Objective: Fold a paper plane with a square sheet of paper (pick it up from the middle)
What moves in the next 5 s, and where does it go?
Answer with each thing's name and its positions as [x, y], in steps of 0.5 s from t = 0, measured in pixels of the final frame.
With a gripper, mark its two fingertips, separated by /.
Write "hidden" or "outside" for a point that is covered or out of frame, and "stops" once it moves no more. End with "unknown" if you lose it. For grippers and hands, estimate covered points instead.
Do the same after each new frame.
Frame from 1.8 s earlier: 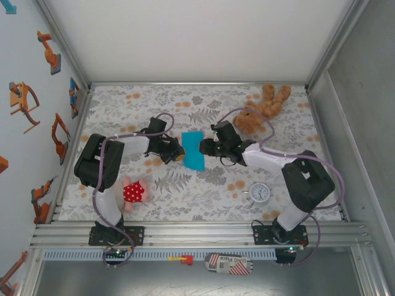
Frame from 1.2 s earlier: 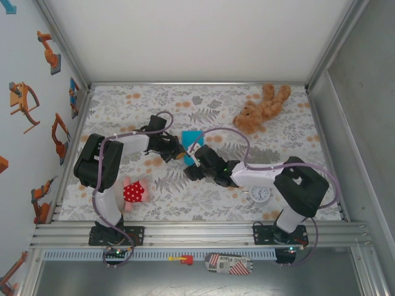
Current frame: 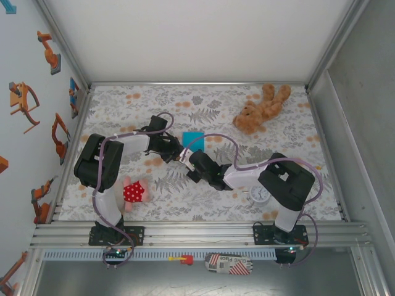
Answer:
blue folded paper: [193, 149] [189, 151] [189, 153] stops
robot's left gripper: [185, 156]/[186, 155] [175, 147]/[178, 143] [183, 149]/[186, 147] [183, 152]/[184, 151] [183, 152]/[184, 151] [183, 152]/[184, 151] [183, 148]/[185, 147] stops

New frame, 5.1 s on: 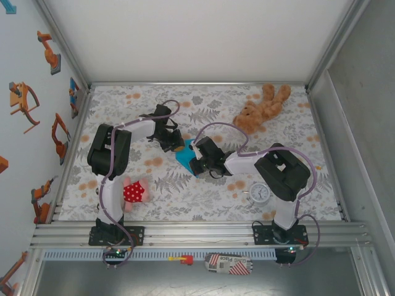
robot's left gripper: [183, 149]/[184, 148] [180, 144]/[183, 143] [182, 148]/[183, 147] [182, 148]/[183, 147] [182, 148]/[183, 147] [182, 148]/[183, 147] [182, 147]/[184, 146] [182, 150]/[183, 149] [185, 158]/[186, 157] [184, 161]/[185, 161] [183, 162]/[184, 162]

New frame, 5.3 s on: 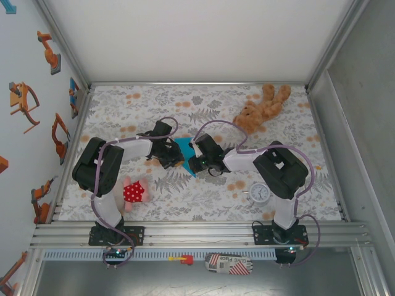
robot's right gripper: [190, 164]/[190, 164] [192, 162]/[195, 161] [192, 163]/[193, 163] [185, 168]/[185, 168] [186, 169]/[186, 169] [187, 169]/[187, 169] [191, 172]/[191, 172] [198, 175]/[199, 175] [188, 165]/[188, 165] stops

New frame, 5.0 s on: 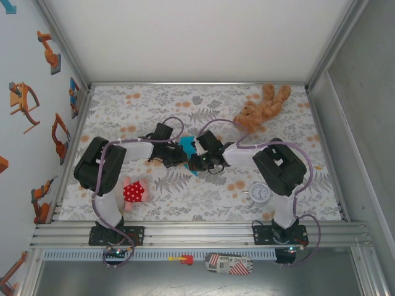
blue folded paper: [187, 152] [175, 149] [183, 150] [186, 150] [185, 149] [186, 149] [186, 148] stops
robot's left gripper: [186, 161]/[187, 161] [172, 154]/[173, 153] [178, 154]/[179, 154] [188, 159]/[189, 158] [180, 156]/[184, 155] [170, 151]/[175, 149] [169, 156]/[176, 150] [175, 158]/[181, 152] [177, 155]/[181, 151] [183, 152]/[185, 149] [184, 153]/[184, 152]
robot's right gripper: [190, 168]/[190, 168] [190, 166]/[190, 166] [191, 160]/[191, 160] [193, 164]/[193, 164] [194, 164]/[194, 164] [193, 163]/[193, 163] [189, 148]/[193, 150] [192, 150]/[195, 151] [194, 153]/[196, 153] stops

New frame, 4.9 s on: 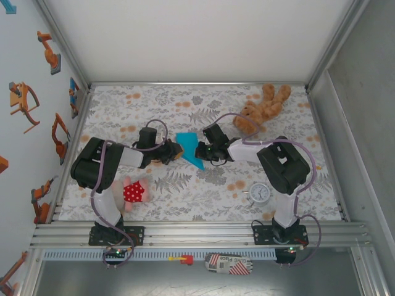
blue folded paper: [189, 148] [188, 148] [187, 149] [185, 149] [184, 151] [183, 152] [182, 153] [183, 152] [185, 151] stops
robot's left gripper: [184, 152]/[185, 151] [184, 148]/[184, 148] [182, 151]/[182, 151] [182, 151]/[182, 151] [182, 152]/[182, 151] [168, 147]/[174, 141] [164, 153]/[170, 146] [172, 155]/[178, 149] [179, 155]/[185, 151] [182, 156]/[188, 152] [182, 156]/[189, 152]
robot's right gripper: [197, 154]/[197, 154] [199, 150]/[209, 149] [192, 165]/[197, 163] [192, 163]/[196, 161] [192, 163]/[195, 161] [191, 164]/[193, 163] [189, 165]/[190, 165] [189, 164]/[190, 164] stops

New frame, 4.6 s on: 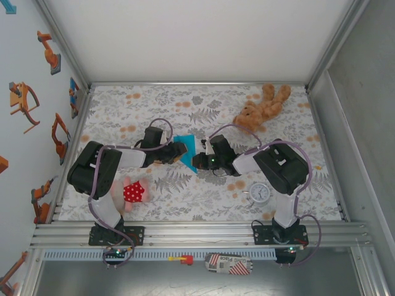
robot's left gripper: [182, 156]/[188, 152] [182, 156]/[190, 152] [183, 156]/[192, 151] [183, 157]/[193, 152] [183, 157]/[194, 152] [183, 157]/[194, 152] [183, 156]/[194, 151] [181, 157]/[194, 153] [182, 150]/[190, 146] [191, 148]/[192, 147] [190, 150]/[190, 150]
robot's right gripper: [191, 162]/[191, 162] [191, 162]/[192, 162] [195, 161]/[199, 162] [198, 158]/[202, 159] [194, 160]/[198, 160] [196, 162]/[197, 163] stops

